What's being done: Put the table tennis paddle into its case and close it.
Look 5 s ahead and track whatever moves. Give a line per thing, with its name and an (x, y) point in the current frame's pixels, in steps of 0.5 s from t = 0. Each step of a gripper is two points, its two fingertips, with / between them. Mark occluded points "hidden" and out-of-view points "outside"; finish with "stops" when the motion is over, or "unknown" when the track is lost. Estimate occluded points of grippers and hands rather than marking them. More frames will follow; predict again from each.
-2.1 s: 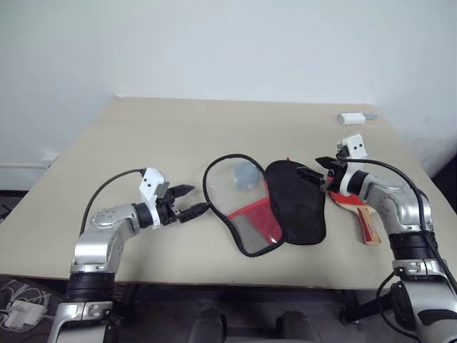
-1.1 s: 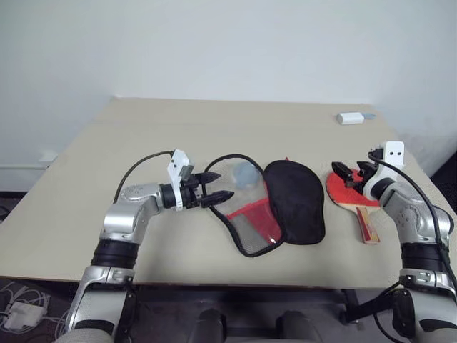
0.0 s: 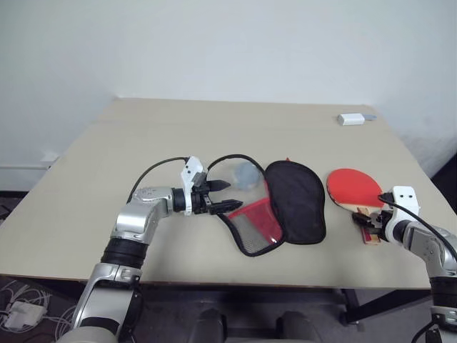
red table tennis paddle: (356, 199) (341, 189) (323, 177) (304, 189) (296, 192) stops
red and black paddle case: (264, 204) (264, 204) (264, 204) (264, 204) (264, 204) (264, 203) (263, 203) (263, 203) (266, 202) (282, 201) (296, 201)
left gripper: (231, 185)/(243, 203) (230, 185)/(242, 203) (229, 186)/(241, 204) (233, 185)/(244, 203) (233, 186)/(245, 203) (233, 185)/(245, 203) (230, 183)/(242, 201) (209, 181)/(219, 193) (197, 182)/(204, 189) (251, 174)/(257, 180) (277, 178)/(283, 181)
right gripper: (352, 215)/(372, 215) (338, 207)/(351, 205) (319, 196)/(328, 193) (300, 207)/(310, 203) (293, 211)/(302, 208) (288, 208)/(302, 206) (286, 198)/(309, 197) (298, 182)/(323, 183) (313, 165)/(338, 170) (333, 148)/(357, 158) (346, 141)/(369, 154)

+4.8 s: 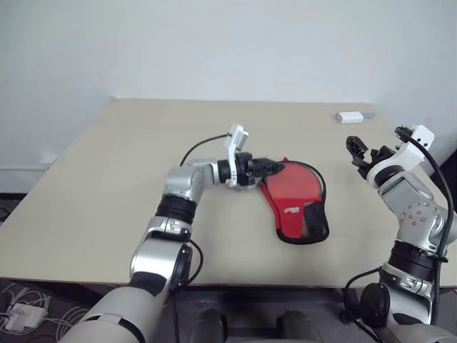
red table tennis paddle: (296, 193) (296, 193) (296, 193) (295, 193) (291, 200) (288, 217) (288, 226) stops
red and black paddle case: (296, 201) (296, 201) (298, 201) (296, 201) (290, 208) (288, 226) (288, 235) stops
blue-grey pompom zipper pull: (246, 175) (246, 175) (246, 175) (246, 175) (244, 177) (240, 184) (240, 188) (241, 189) (241, 189) (241, 189) (247, 189)
left gripper: (278, 162)/(285, 166) (275, 201)/(279, 204) (278, 216)/(298, 207) (282, 216)/(292, 211) (277, 222)/(282, 219) (271, 244)/(278, 242) (272, 255)/(279, 253) (263, 247)/(271, 245) (234, 211)/(240, 213) (222, 179)/(235, 190) (237, 180)/(249, 187)
right gripper: (348, 137)/(372, 151) (341, 146)/(365, 159) (339, 150)/(361, 163) (339, 151)/(361, 163) (339, 151)/(361, 164) (335, 153)/(357, 165) (330, 155)/(352, 166) (321, 159)/(344, 168) (295, 177)/(319, 173) (272, 206)/(293, 197) (270, 211)/(291, 200)

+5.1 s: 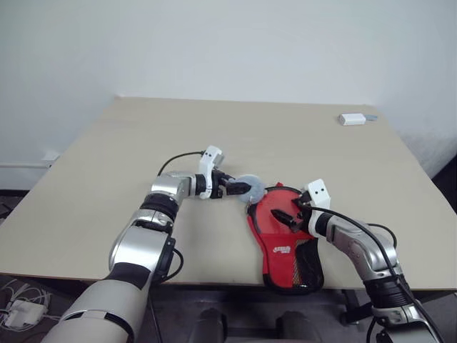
blue-grey pompom zipper pull: (248, 189) (247, 187) (241, 173) (258, 165) (287, 166) (301, 181) (297, 187) (296, 192) (296, 192) (299, 189) (311, 183)
left gripper: (241, 182)/(252, 187) (243, 184)/(249, 186) (238, 171)/(243, 171) (257, 164)/(261, 161) (288, 166)/(292, 164) (299, 174)/(308, 178) (296, 166)/(313, 181) (266, 159)/(278, 174) (284, 192)/(291, 209) (284, 209)/(292, 230) (283, 212)/(293, 234)
right gripper: (271, 210)/(291, 200) (271, 213)/(291, 201) (269, 214)/(289, 201) (271, 215)/(290, 202) (273, 217)/(293, 204) (277, 219)/(297, 206) (283, 225)/(301, 209) (293, 201)/(311, 187) (286, 197)/(308, 188) (292, 194)/(308, 187) (308, 187)/(316, 184)

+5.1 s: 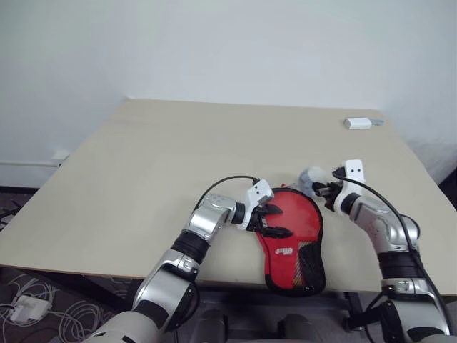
red table tennis paddle: (289, 231) (292, 231) (296, 232) (296, 232) (294, 232) (291, 232) (289, 231) (287, 230) (285, 231) (285, 226) (288, 217)
red and black paddle case: (289, 239) (293, 240) (296, 241) (296, 241) (294, 241) (292, 240) (290, 239) (288, 239) (285, 239) (285, 235) (288, 225)
blue-grey pompom zipper pull: (313, 182) (353, 195) (363, 224) (359, 274) (338, 315) (326, 320) (324, 318) (323, 317) (303, 328) (298, 318) (292, 305)
left gripper: (283, 212)/(293, 234) (282, 211)/(293, 233) (283, 211)/(295, 232) (283, 210)/(295, 231) (282, 209)/(294, 229) (280, 208)/(292, 228) (277, 208)/(289, 227) (274, 207)/(286, 227) (270, 205)/(282, 223) (259, 199)/(270, 215) (250, 195)/(260, 209)
right gripper: (312, 186)/(318, 184) (355, 200)/(360, 196) (367, 230)/(373, 224) (365, 282)/(369, 272) (346, 324)/(348, 313) (329, 300)/(335, 288) (320, 249)/(332, 236) (311, 198)/(328, 184) (301, 213)/(321, 204) (306, 206)/(317, 204) (313, 197)/(317, 201)

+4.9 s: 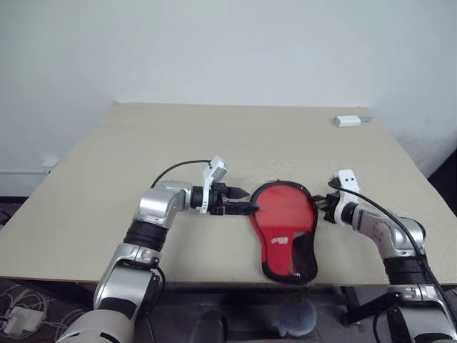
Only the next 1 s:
red table tennis paddle: (286, 222) (299, 200) (309, 184)
red and black paddle case: (286, 230) (298, 206) (307, 186)
blue-grey pompom zipper pull: (296, 317) (277, 256) (261, 207)
left gripper: (250, 194)/(260, 207) (250, 199)/(260, 214) (248, 202)/(260, 218)
right gripper: (311, 199)/(314, 204) (322, 188)/(327, 193) (331, 180)/(337, 184)

